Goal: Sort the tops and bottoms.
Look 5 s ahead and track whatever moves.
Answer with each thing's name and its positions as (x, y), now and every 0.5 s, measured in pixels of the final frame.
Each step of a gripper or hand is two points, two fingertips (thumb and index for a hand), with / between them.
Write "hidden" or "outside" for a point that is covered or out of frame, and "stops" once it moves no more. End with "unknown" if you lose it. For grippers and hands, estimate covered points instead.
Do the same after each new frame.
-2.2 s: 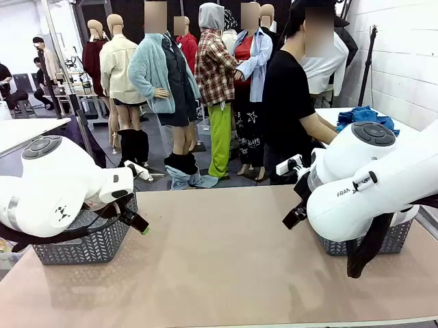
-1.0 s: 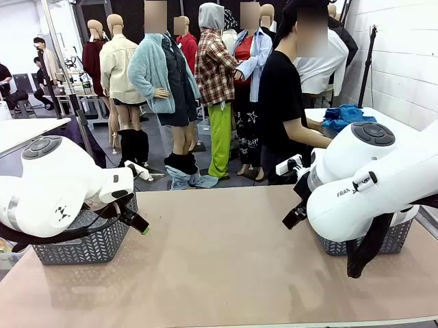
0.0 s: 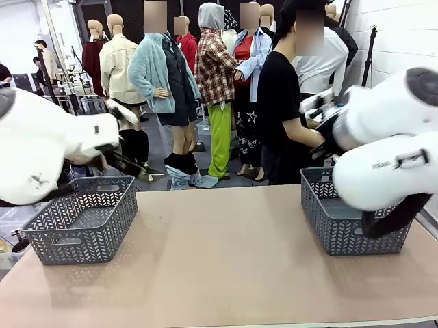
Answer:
white perforated plastic basket: hidden (348, 135) (347, 135) (341, 136) (324, 137) (293, 138) (260, 146) (228, 155) (220, 172) (219, 188) (218, 182)
dark blue garment: (349, 122) (348, 123) (348, 123) (342, 123) (326, 124) (291, 126) (261, 132) (232, 139) (226, 153) (223, 167) (220, 183)
hand on the left: (352, 139)/(364, 146) (352, 138)/(364, 146) (351, 138)/(363, 146) (339, 137)/(353, 146) (312, 136)/(329, 147) (264, 136)/(280, 147) (227, 140)/(238, 152) (194, 145)/(198, 159) (182, 159)/(185, 175) (174, 177)/(179, 193) (168, 189)/(172, 206)
hand on the right: (328, 123)/(336, 128) (328, 123)/(336, 128) (328, 122)/(336, 128) (324, 121)/(332, 127) (318, 120)/(326, 126) outside outside (262, 149)/(254, 165) (265, 162)/(257, 179) (265, 175)/(259, 191) (267, 185)/(261, 201)
robot's left gripper: (141, 173)/(118, 158) (52, 149)/(20, 144) outside outside outside stops
robot's right gripper: (331, 149)/(303, 163) (437, 129)/(398, 130) outside outside stops

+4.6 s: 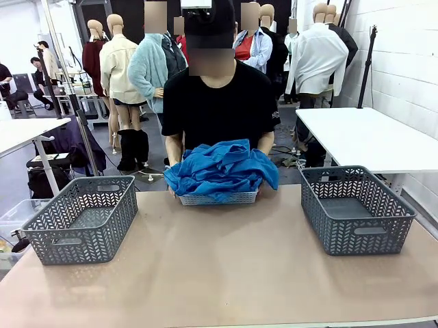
white perforated plastic basket: (219, 191) (218, 180) (215, 204) (215, 208) (216, 184) (215, 141) (215, 142) (215, 147) (213, 155) (214, 157) (238, 150)
dark blue garment: (222, 170) (220, 187) (224, 238) (224, 237) (224, 232) stops
light blue polo shirt: hidden (218, 174) (216, 210) (216, 213) (217, 193) stops
hand on the left: (172, 180)/(177, 196) (167, 191)/(170, 208) (166, 204)/(165, 219) (166, 206)/(166, 219) (177, 172)/(172, 191) (174, 156)/(177, 170) (173, 141)/(176, 157) (172, 140)/(174, 156) (169, 146)/(172, 162) (171, 150)/(176, 165) (204, 144)/(214, 155)
hand on the right: (265, 178)/(259, 193) (267, 187)/(262, 203) (266, 203)/(267, 217) (265, 204)/(267, 217) (257, 171)/(264, 191) (259, 139)/(256, 148) (257, 130)/(258, 143) (253, 128)/(258, 145) (247, 134)/(255, 150) (249, 139)/(257, 153) (269, 133)/(276, 142)

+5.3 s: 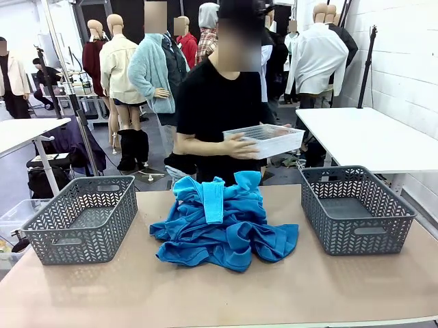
white perforated plastic basket: (264, 141) (290, 134) (316, 128) (352, 127) (355, 133) stops
hand on the left: (244, 135)/(257, 142) (286, 128)/(298, 134) (328, 122)/(339, 127) (371, 122)/(381, 126) (378, 131)/(387, 134) (377, 132)/(384, 137) (320, 138)/(319, 143) (278, 150)/(276, 155) (230, 159)/(231, 164) (207, 184)/(204, 192) (200, 186)/(198, 194)
hand on the right: (286, 125)/(294, 130) (296, 119)/(304, 124) (307, 113)/(314, 119) (337, 111)/(345, 116) (349, 116)/(357, 121) (351, 111)/(357, 114) (341, 114)/(344, 120) (304, 165)/(310, 167) (282, 177)/(286, 181) (276, 187)/(280, 193) (283, 188)/(286, 195)

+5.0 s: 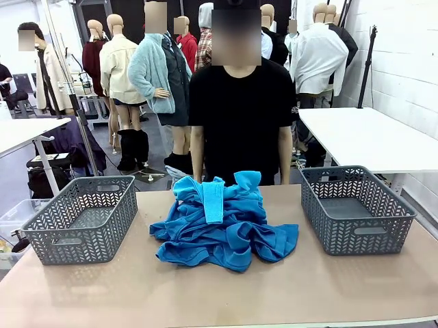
hand on the left: (200, 186)/(198, 194) (193, 187)/(190, 195) stops
hand on the right: (283, 188)/(286, 195) (271, 188)/(273, 195) (268, 188)/(270, 195) stops
robot's left gripper: outside (13, 169)/outside (89, 166)/(66, 153) (123, 186)/(108, 168) (124, 184)/(110, 166) (172, 184)/(163, 166) (190, 187)/(186, 169) (189, 188)/(187, 171) (190, 192)/(188, 177) (193, 195)/(192, 186) (193, 192)/(193, 190)

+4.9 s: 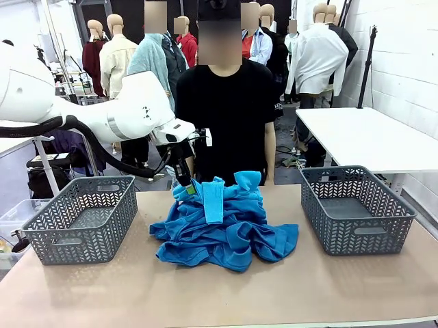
light blue polo shirt: (218, 193) (218, 191) (215, 165) (211, 139) (211, 114) (212, 98) (216, 98) (215, 103) (214, 106) (200, 98) (186, 91)
hand on the left: (194, 187)/(191, 195) (194, 187)/(191, 195) (194, 187)/(191, 195) (194, 187)/(191, 195) (194, 187)/(191, 195) (194, 188)/(190, 196) (162, 156)/(156, 163) (101, 131)/(92, 138) (100, 150)/(94, 166) (103, 149)/(97, 166) (106, 149)/(100, 165)
robot's left gripper: (193, 193)/(192, 189) (194, 186)/(194, 185) (195, 146)/(195, 145) (190, 71)/(189, 70) outside outside outside stops

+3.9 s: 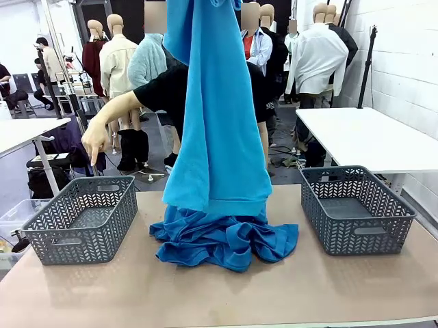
light blue polo shirt: (216, 107) (203, 100) (189, 92) (176, 85) (162, 77) (148, 70) (162, 71) (140, 77) (112, 93) (84, 112) (75, 121)
hand on the left: (100, 150)/(93, 166) (103, 149)/(96, 166) (106, 149)/(99, 165) (109, 148)/(103, 165) (111, 148)/(106, 164) (114, 148)/(109, 164) (116, 147)/(111, 163) (117, 147)/(112, 163) stops
robot's left gripper: outside outside outside outside outside outside outside outside outside (43, 1)/(41, 0) (43, 20)/(42, 19)

